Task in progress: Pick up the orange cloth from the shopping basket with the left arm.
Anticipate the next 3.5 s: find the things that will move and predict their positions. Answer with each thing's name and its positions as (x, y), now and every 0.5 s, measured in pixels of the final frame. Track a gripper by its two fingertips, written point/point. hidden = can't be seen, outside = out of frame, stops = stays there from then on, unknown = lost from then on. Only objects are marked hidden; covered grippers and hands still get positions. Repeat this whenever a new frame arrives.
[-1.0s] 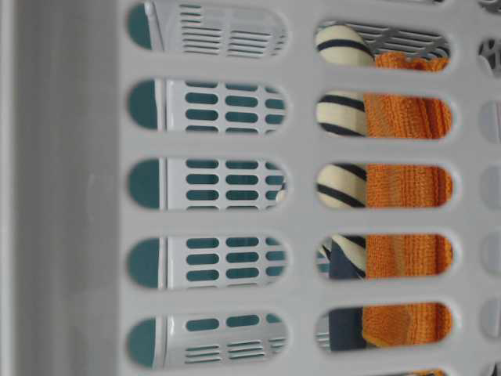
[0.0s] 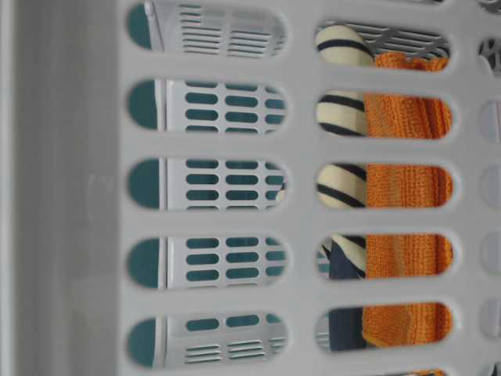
orange cloth: (410, 213) (410, 213) (410, 213) (412, 216) (382, 213) (241, 194) hidden hidden
robot gripper: outside (184, 271)/(186, 281) (302, 199)/(299, 230) (374, 203)/(374, 228) (397, 206)/(399, 224) (238, 197)/(238, 211) outside outside

